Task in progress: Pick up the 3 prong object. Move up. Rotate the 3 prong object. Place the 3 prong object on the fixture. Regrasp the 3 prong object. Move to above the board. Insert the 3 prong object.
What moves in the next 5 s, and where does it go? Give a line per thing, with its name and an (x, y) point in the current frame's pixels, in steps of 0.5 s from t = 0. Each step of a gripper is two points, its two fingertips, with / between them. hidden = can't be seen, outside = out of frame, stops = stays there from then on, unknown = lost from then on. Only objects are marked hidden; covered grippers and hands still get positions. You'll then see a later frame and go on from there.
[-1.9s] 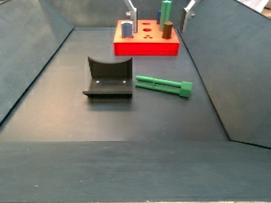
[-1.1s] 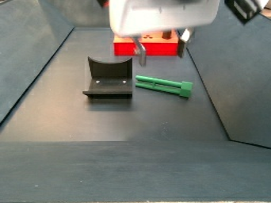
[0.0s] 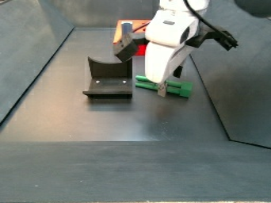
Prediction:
green three-prong object: (165, 86) (165, 86) (165, 86) (166, 85) (167, 84) (168, 76) (172, 67) (175, 64) (177, 64) (176, 64) (174, 63)
gripper: (163, 93)/(175, 77) (162, 93)/(172, 77) (160, 94)/(171, 79) (163, 90)/(168, 83) (163, 89)/(168, 82) (163, 83)/(169, 76) (167, 73)/(172, 67) (169, 69)/(176, 63) (166, 68)/(178, 64) (165, 67)/(180, 65) (165, 65)/(180, 67)

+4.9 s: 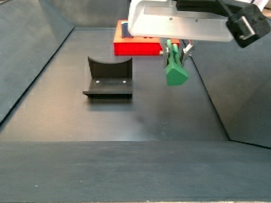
green three-prong object: (175, 64) (172, 62) (171, 62) (171, 61) (173, 60) (175, 60) (176, 61) (177, 63) (177, 66) (176, 73) (175, 79)
gripper: (165, 66)/(180, 67) (165, 64)/(180, 68) (166, 63)/(179, 69) (168, 62)/(177, 70) (170, 62)/(175, 70) (173, 62)/(172, 70) (175, 63)/(169, 69) (178, 64)/(167, 68) (179, 65)/(165, 67) (180, 66)/(165, 66) (178, 78)/(164, 79)

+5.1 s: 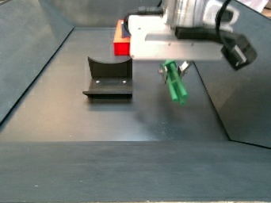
green three-prong object: (174, 81) (171, 94) (169, 94) stops
gripper: (178, 82)/(163, 82) (174, 95)/(161, 95) (183, 89)/(153, 89) (188, 71)/(154, 71) (189, 62)/(157, 65) (185, 60)/(160, 70) (180, 58)/(165, 73) (175, 57)/(171, 74) (169, 57)/(178, 75) (164, 57)/(184, 74) (160, 59)/(188, 72)

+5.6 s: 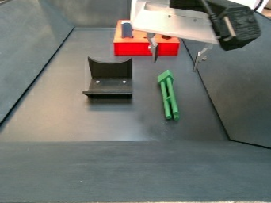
green three-prong object: (169, 94) (169, 94) (169, 94) (169, 92) (171, 88) (172, 82) (176, 62) (182, 39) (176, 27) (160, 24) (145, 21)
gripper: (156, 61)/(191, 69) (156, 64)/(191, 66) (156, 72)/(189, 73) (154, 87)/(185, 88) (161, 95)/(174, 96) (163, 83)/(177, 84) (164, 68)/(179, 69) (168, 45)/(185, 46) (166, 30)/(183, 31) (147, 28)/(164, 29) (134, 27)/(150, 28)

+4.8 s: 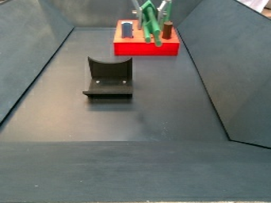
green three-prong object: (151, 22) (136, 19) (121, 18) (111, 18) (109, 28) (111, 53) (110, 63) stops
gripper: (139, 28)/(155, 28) (126, 27)/(142, 27) (112, 21)/(129, 22) (100, 19)/(117, 20) (101, 21)/(117, 22) (103, 49)/(117, 48) (103, 64)/(116, 64) (97, 64)/(122, 64) (91, 51)/(122, 50) (87, 28)/(122, 27) (85, 2)/outside

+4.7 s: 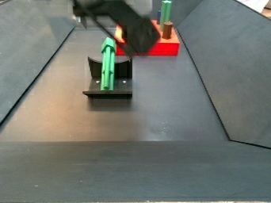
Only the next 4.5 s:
gripper: (86, 22)/(121, 21) outside outside outside outside outside outside outside (94, 26)/(127, 23) (96, 47)/(126, 44)

